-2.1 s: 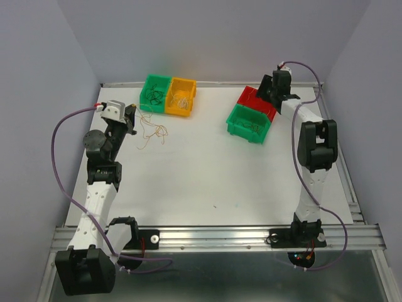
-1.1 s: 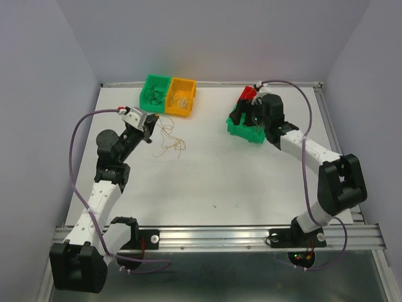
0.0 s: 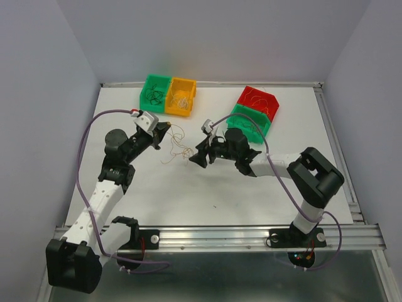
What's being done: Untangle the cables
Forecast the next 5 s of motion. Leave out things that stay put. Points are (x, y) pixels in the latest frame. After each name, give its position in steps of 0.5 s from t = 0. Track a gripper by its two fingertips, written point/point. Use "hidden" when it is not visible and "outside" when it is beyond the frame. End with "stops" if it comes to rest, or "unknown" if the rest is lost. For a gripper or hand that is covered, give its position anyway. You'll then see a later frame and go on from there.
thin yellow cable: (178, 146) (179, 142) (179, 128) (179, 128) (146, 135) (164, 147) (186, 160) (196, 169) (201, 163) (205, 155) (207, 141)
robot's left gripper: (170, 123)/(170, 123) (171, 125)/(171, 125) (146, 117)/(146, 117) (130, 115)/(130, 115) (119, 107)/(119, 107) (143, 113)/(143, 113) (171, 124)/(171, 124) (178, 130)/(178, 130) (180, 130)/(184, 135) (166, 118)/(182, 133) (177, 128)/(189, 146)
robot's right gripper: (188, 160)/(194, 149) (189, 147)/(189, 147) (231, 120)/(231, 120) (256, 126)/(256, 126) (266, 131)/(283, 138) (219, 153)/(230, 142) (186, 163)/(190, 142) (173, 153)/(181, 134) (177, 143)/(177, 143) (192, 124)/(192, 124) (192, 98)/(192, 98)

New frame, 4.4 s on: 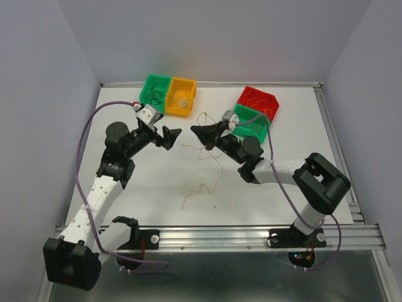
thin yellow cable: (205, 157) (207, 143) (209, 128) (209, 128) (208, 134) (207, 141) (202, 154) (201, 155) (193, 171) (165, 153) (188, 142)
robot's left gripper: (164, 115)/(181, 129) (176, 127)/(188, 146) (182, 132)/(192, 148) (182, 126)/(192, 143) (169, 122)/(184, 141) (161, 125)/(178, 143) (167, 125)/(183, 143) (184, 139)/(186, 141) (181, 132)/(181, 132) (174, 105)/(174, 105) (175, 106)/(175, 106)
robot's right gripper: (191, 127)/(191, 127) (192, 100)/(192, 100) (196, 87)/(196, 87) (195, 88)/(195, 88) (196, 94)/(196, 94) (196, 103)/(196, 103) (190, 119)/(190, 119) (185, 124)/(185, 124) (181, 128)/(197, 118) (191, 140)/(203, 124) (191, 158)/(195, 136)

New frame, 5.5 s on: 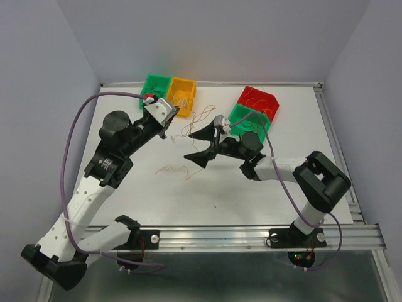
thin yellow cable: (190, 140) (190, 136) (201, 119) (213, 118) (218, 132) (229, 151) (222, 168) (214, 175) (205, 179) (203, 180) (202, 181)
robot's left gripper: (179, 108)/(179, 108) (172, 101)/(172, 101) (99, 79)/(99, 79) (95, 83)/(95, 83) (94, 85)/(94, 85) (167, 109)/(167, 109) (189, 128)/(189, 128) (195, 138)/(195, 138) (197, 140)/(197, 140) (196, 142)/(196, 142) (185, 136)/(195, 152)
robot's right gripper: (184, 155)/(188, 136) (183, 140)/(183, 140) (229, 112)/(229, 112) (276, 118)/(276, 118) (277, 120)/(277, 120) (263, 121)/(263, 121) (220, 127)/(220, 127) (202, 142)/(204, 136) (199, 153)/(201, 138) (196, 148)/(196, 147) (197, 143)/(197, 143)

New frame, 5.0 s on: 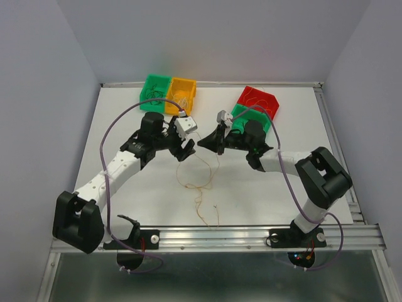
thin yellow cable: (202, 181) (202, 180) (199, 179) (191, 180) (189, 183) (188, 184) (188, 184) (188, 184) (188, 184) (185, 186) (179, 181)
robot's left gripper: (186, 136)/(195, 151) (181, 147)/(190, 158) (186, 159)/(186, 159) (188, 150)/(188, 150) (190, 152)/(190, 152) (191, 154)/(191, 154) (191, 150)/(191, 150) (193, 151)/(193, 151) (193, 148)/(193, 148) (195, 147)/(195, 147) (202, 141)/(202, 141)
robot's right gripper: (197, 144)/(197, 144) (201, 133)/(201, 133) (202, 133)/(202, 133) (196, 149)/(197, 149) (193, 155)/(193, 149) (188, 153)/(189, 147) (189, 153)/(190, 149) (199, 160)/(213, 152) (204, 160)/(209, 158) (206, 169)/(206, 169) (192, 167)/(192, 167)

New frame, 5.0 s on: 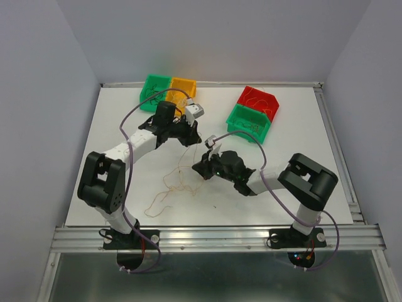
thin yellow cable: (178, 181) (190, 163) (214, 134) (239, 106) (240, 89) (234, 101) (231, 114) (228, 117) (231, 116) (234, 113) (234, 113)
robot's left gripper: (202, 141)/(202, 141) (216, 123)/(216, 123) (245, 66)/(245, 66) (250, 41)/(250, 41) (253, 34)/(253, 34) (250, 63)/(250, 63) (249, 80)/(249, 80) (250, 95)/(250, 95) (247, 89)/(251, 94) (218, 52)/(229, 65) (203, 100)/(213, 115)
robot's right gripper: (191, 167)/(191, 167) (196, 148)/(196, 148) (245, 92)/(245, 92) (268, 51)/(268, 51) (275, 30)/(275, 30) (264, 59)/(264, 59) (263, 80)/(263, 80) (263, 99)/(263, 99) (267, 104)/(267, 104) stops

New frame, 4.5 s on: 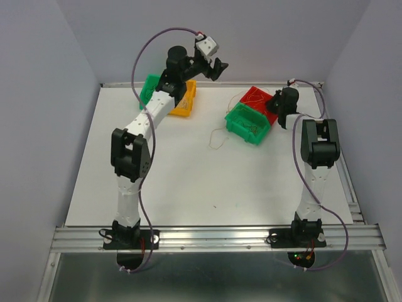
thin yellow cable: (234, 113) (234, 113) (234, 113) (234, 113) (232, 113) (232, 98) (233, 94) (236, 93) (238, 94) (239, 94) (245, 95)
robot's left gripper: (217, 52)/(229, 65) (203, 100)/(213, 115) (206, 125)/(216, 137) (209, 131)/(213, 136) (211, 134)/(211, 134) (202, 96)/(202, 96) (207, 81)/(207, 81) (220, 80)/(220, 80) (222, 81)/(222, 81) stops
robot's right gripper: (267, 103)/(267, 103) (267, 105)/(267, 105) (266, 104)/(268, 105) (266, 104)/(268, 105) (268, 98)/(270, 99) (265, 94)/(272, 98) (264, 90)/(276, 96) (243, 91)/(254, 86) (234, 91)/(244, 80) (233, 92)/(235, 90) (242, 85)/(242, 85)

